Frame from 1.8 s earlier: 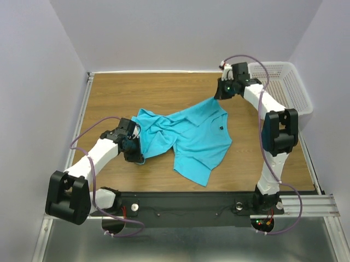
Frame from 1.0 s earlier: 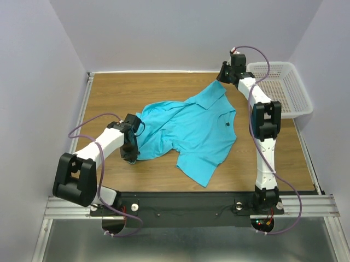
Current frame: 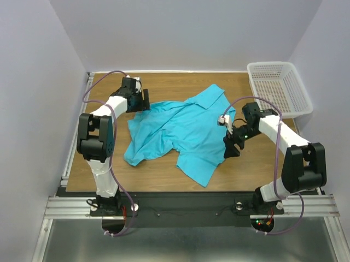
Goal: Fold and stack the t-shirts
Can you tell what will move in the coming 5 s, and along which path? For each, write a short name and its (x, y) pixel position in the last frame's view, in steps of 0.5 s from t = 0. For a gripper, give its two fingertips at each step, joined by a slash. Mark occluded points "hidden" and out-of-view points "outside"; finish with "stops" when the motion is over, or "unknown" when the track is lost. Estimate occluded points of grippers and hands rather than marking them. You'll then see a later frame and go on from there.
turquoise t-shirt: (189, 132) (189, 132) (183, 131) (181, 138) stops
left gripper: (143, 110)/(150, 109) (144, 115)/(147, 115) (137, 99)/(139, 99) (133, 95)/(140, 94) (126, 106)/(133, 103) (129, 129)/(136, 126) (129, 139)/(136, 134) (125, 114)/(133, 111) (122, 106)/(130, 104) (122, 104)/(127, 102) (123, 104)/(125, 103)
right gripper: (225, 157)/(238, 156) (220, 171)/(232, 168) (213, 163)/(217, 165) (217, 164)/(226, 166) (216, 105)/(222, 119) (213, 89)/(217, 105) (219, 88)/(223, 103) (217, 89)/(221, 101) (215, 99)/(224, 101) (215, 103)/(223, 105) (216, 98)/(224, 99)

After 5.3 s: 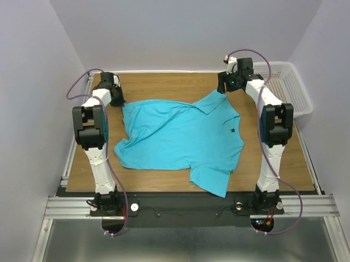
turquoise t-shirt: (183, 139) (183, 139) (183, 139) (183, 139) (183, 139) (183, 139) (183, 139) (183, 139) (183, 139) (183, 132) (180, 119)
left gripper: (122, 105)/(125, 104) (122, 106)/(124, 104) (122, 106)/(124, 105) (121, 107)/(124, 105) (121, 107)/(124, 105) (122, 107)/(124, 105) (122, 107)/(124, 105) (122, 107)/(124, 105) (122, 107)/(124, 105) (119, 97)/(121, 95) (112, 80)/(113, 78)
right gripper: (218, 91)/(224, 93) (220, 93)/(225, 95) (222, 95)/(225, 98) (221, 95)/(224, 97) (213, 92)/(220, 93) (214, 91)/(222, 92) (223, 91)/(228, 92) (223, 95)/(227, 96) (223, 96)/(225, 97) (226, 79)/(227, 80) (232, 53)/(233, 55)

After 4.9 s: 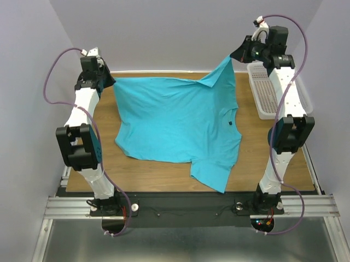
turquoise t-shirt: (182, 122) (171, 81) (174, 80) (178, 95) (176, 122) (172, 134) (173, 132) stops
left gripper: (114, 83)/(115, 81) (97, 64)/(94, 51) (53, 50)/(56, 45) (57, 57)/(59, 55) (102, 87)/(102, 83) (115, 97)/(117, 94) (116, 94)/(117, 91) (115, 94)/(117, 92) (114, 95)/(116, 92) (113, 95)/(115, 93) (111, 95)/(113, 93)
right gripper: (230, 55)/(231, 57) (256, 26)/(257, 28) (296, 8)/(298, 10) (300, 7)/(302, 9) (249, 47)/(250, 49) (216, 76)/(217, 78) (213, 71)/(214, 73) (212, 75)/(213, 76) (212, 79)/(213, 81) (212, 81)/(213, 83) (214, 82)/(215, 83)

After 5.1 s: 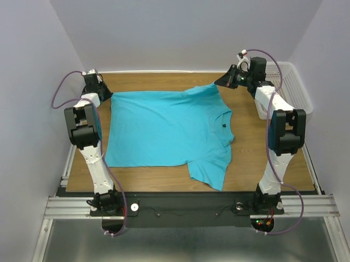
left gripper: (111, 96)/(113, 93) (110, 94)/(112, 92) (110, 95)/(111, 92) (110, 96)/(111, 94) (111, 99)/(112, 97) (111, 100)/(112, 98) (111, 103)/(113, 100) (111, 104)/(113, 102) (111, 105)/(113, 103) (111, 107)/(113, 104) (108, 107)/(111, 103)
right gripper: (214, 82)/(215, 83) (215, 84)/(216, 86) (219, 88)/(220, 89) (222, 92)/(223, 94) (222, 94)/(223, 96) (222, 96)/(223, 98) (222, 97)/(223, 98) (222, 100)/(223, 102) (221, 103)/(222, 105) (221, 105)/(222, 107) (221, 107)/(222, 109)

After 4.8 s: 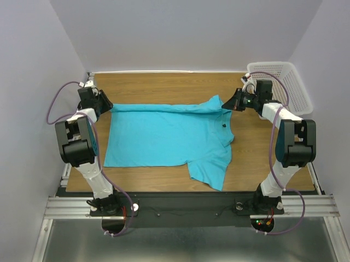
left gripper: (110, 109)/(113, 105) (104, 104)/(107, 99) (113, 106)/(116, 101) (119, 109)/(124, 104) stops
right gripper: (221, 106)/(222, 108) (221, 109)/(222, 111) (221, 110)/(222, 112) (221, 118)/(223, 120) (221, 120)/(222, 121) (220, 121)/(221, 123) (217, 123)/(218, 124) (213, 124)/(214, 126) (213, 126)/(214, 127) (213, 128)/(214, 129) (214, 123)/(218, 125)

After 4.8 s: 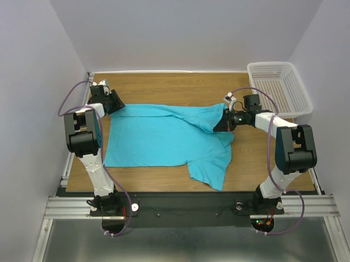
left gripper: (120, 110)/(125, 106) (119, 107)/(124, 103) (116, 105)/(120, 100) (109, 104)/(112, 95) (111, 111)/(115, 101) (112, 114)/(116, 103) (112, 114)/(116, 103) (113, 114)/(117, 103) (113, 114)/(118, 103) (117, 119)/(125, 111) (119, 120)/(127, 114)
right gripper: (213, 129)/(214, 131) (217, 112)/(224, 115) (213, 108)/(223, 110) (196, 123)/(206, 121) (194, 123)/(201, 121) (194, 122)/(196, 122) (189, 124)/(191, 124) (186, 135)/(194, 133) (211, 105)/(219, 106) (216, 104)/(224, 104) (217, 104)/(225, 104)

